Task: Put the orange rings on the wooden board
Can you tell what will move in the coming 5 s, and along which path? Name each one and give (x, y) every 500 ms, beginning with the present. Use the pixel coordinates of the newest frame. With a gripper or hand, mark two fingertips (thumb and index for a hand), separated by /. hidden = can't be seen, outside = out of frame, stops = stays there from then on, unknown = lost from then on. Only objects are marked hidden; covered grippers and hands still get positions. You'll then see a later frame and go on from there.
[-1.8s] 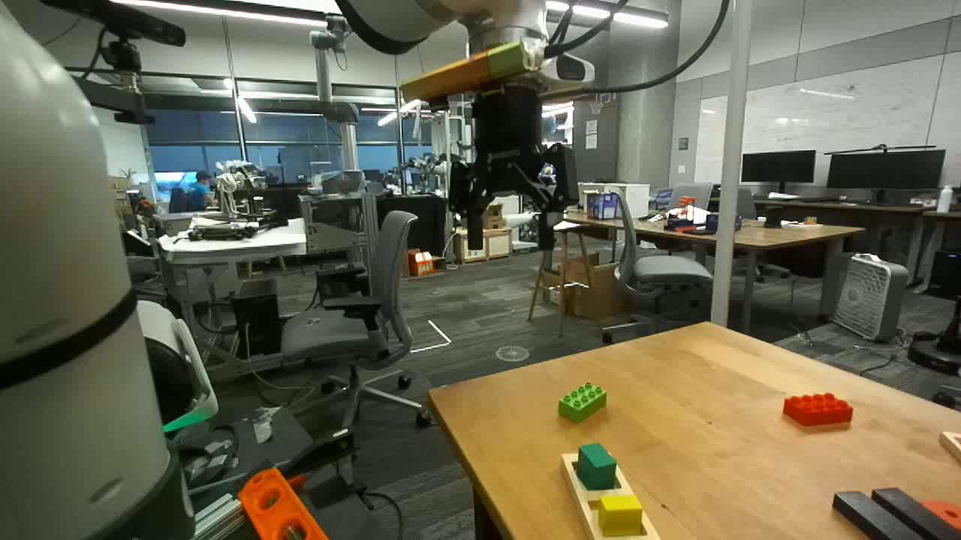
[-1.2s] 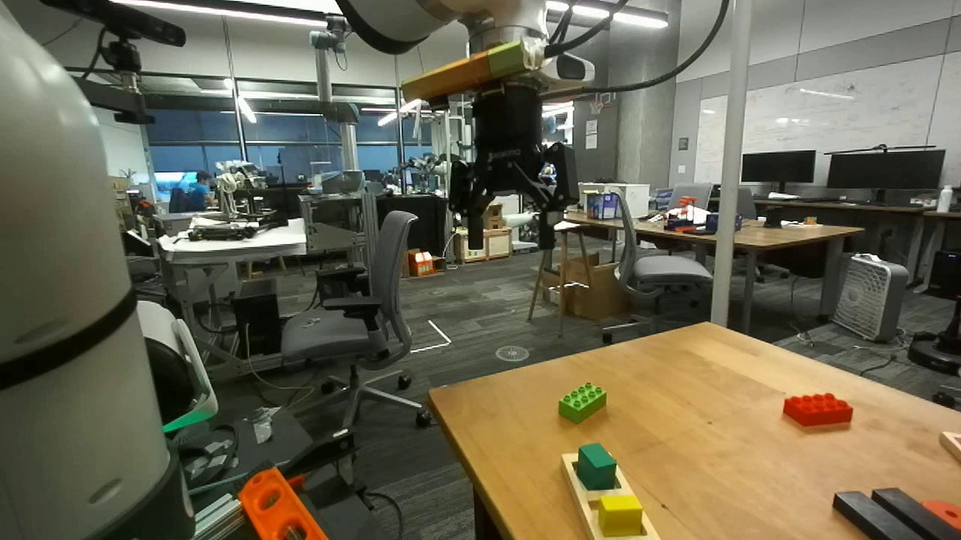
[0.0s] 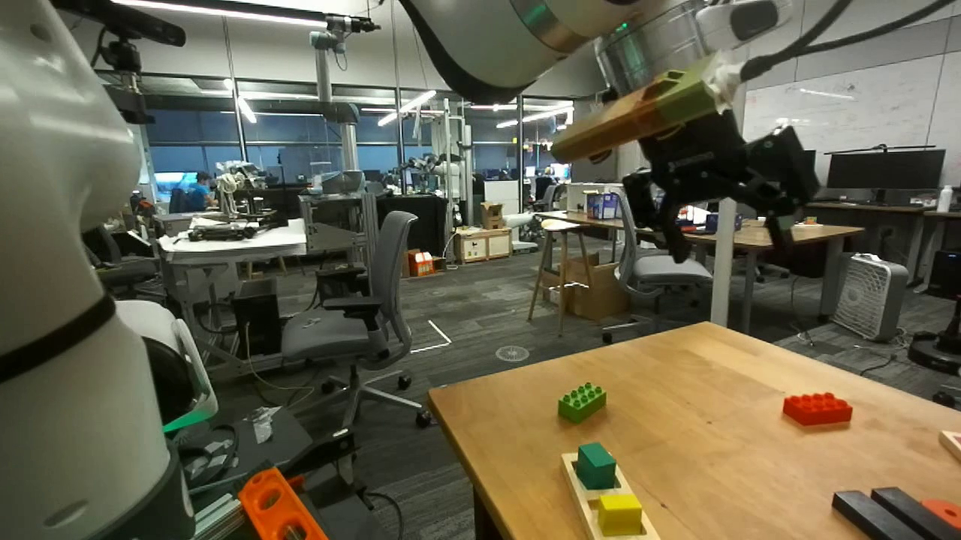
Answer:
gripper: (783, 251)/(686, 259) (908, 302)/(792, 287) (938, 358)/(834, 318) outside/(911, 358) outside/(930, 414) outside/(907, 443) outside/(908, 462) outside/(909, 474) outside/(914, 475) outside/(910, 481) outside/(909, 486)

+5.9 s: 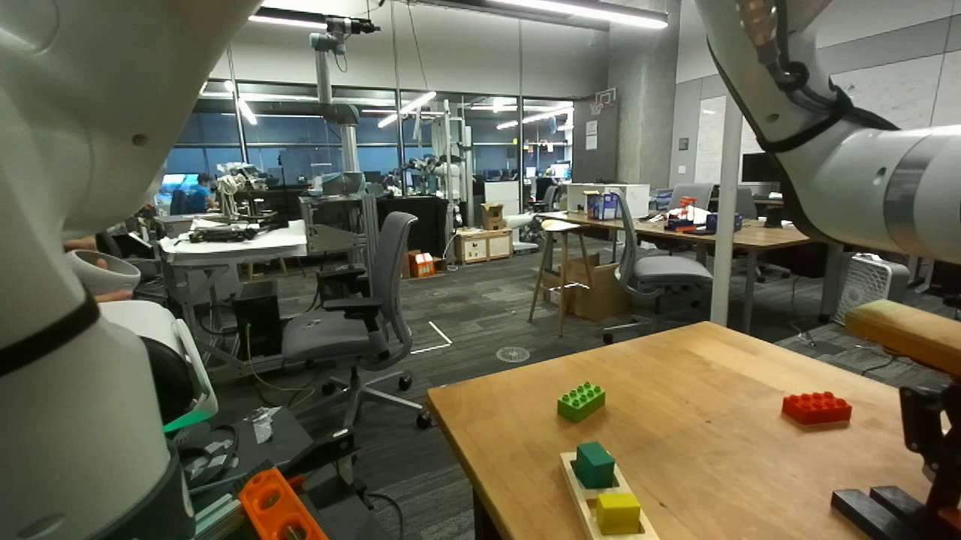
orange ring: (947, 513) (948, 474) (951, 429) hidden hidden hidden hidden hidden hidden hidden hidden
human hand: (102, 278)/(131, 295) (115, 255)/(110, 271) (128, 258)/(124, 277) (159, 270)/(155, 288) (191, 269)/(186, 287) (204, 275)/(197, 291) (210, 281)/(203, 296) (211, 285)/(206, 300) (211, 288)/(203, 303) stops
gripper: outside/(947, 516) outside/(927, 462) outside/(945, 413) outside outside outside outside outside outside outside outside

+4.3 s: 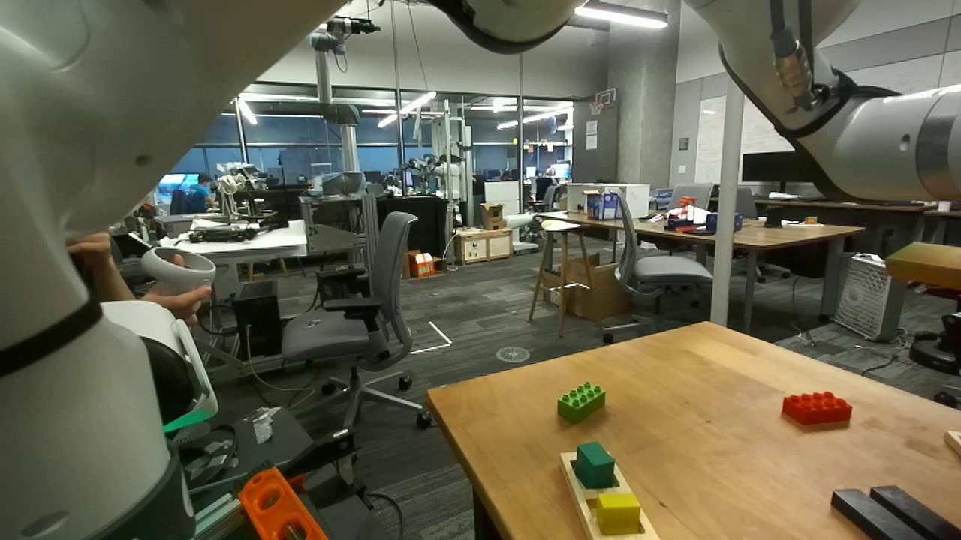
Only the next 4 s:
gripper: outside outside outside outside outside/(897, 295) (901, 288)/(802, 268) (803, 276)/(714, 255) (680, 294)/(602, 263) (555, 225)/(496, 204)

